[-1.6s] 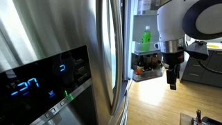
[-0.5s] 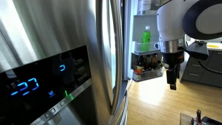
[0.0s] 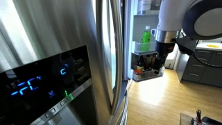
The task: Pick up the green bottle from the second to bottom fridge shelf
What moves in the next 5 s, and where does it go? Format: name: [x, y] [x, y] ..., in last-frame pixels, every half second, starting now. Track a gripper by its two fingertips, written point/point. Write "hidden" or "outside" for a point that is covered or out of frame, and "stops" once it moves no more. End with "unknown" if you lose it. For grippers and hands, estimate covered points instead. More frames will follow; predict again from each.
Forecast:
gripper: [163, 65]/[157, 74] [154, 50]/[146, 55] [153, 44]/[144, 50] [154, 41]/[144, 44] [155, 35]/[144, 38] [155, 33]/[144, 35] [155, 34]/[145, 36] [154, 34]/[144, 36] [151, 35]/[141, 36] [149, 35]/[139, 36] [146, 36]/[138, 37]

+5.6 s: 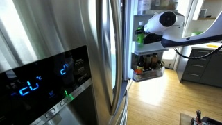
green bottle: [140, 35] [140, 32] [139, 32] [137, 34] [136, 31] [142, 30] [149, 29] [156, 28] [172, 25] [179, 24] [179, 24]
gripper: [144, 32]/[137, 33] [141, 27]/[135, 31] [140, 27]/[134, 33] [136, 28]/[131, 35] [135, 25]/[131, 33] [135, 25]/[130, 32] [143, 27]/[137, 33] [158, 22]/[150, 26] [176, 20]/[165, 23] [183, 18]/[171, 21] [183, 18]/[171, 21]

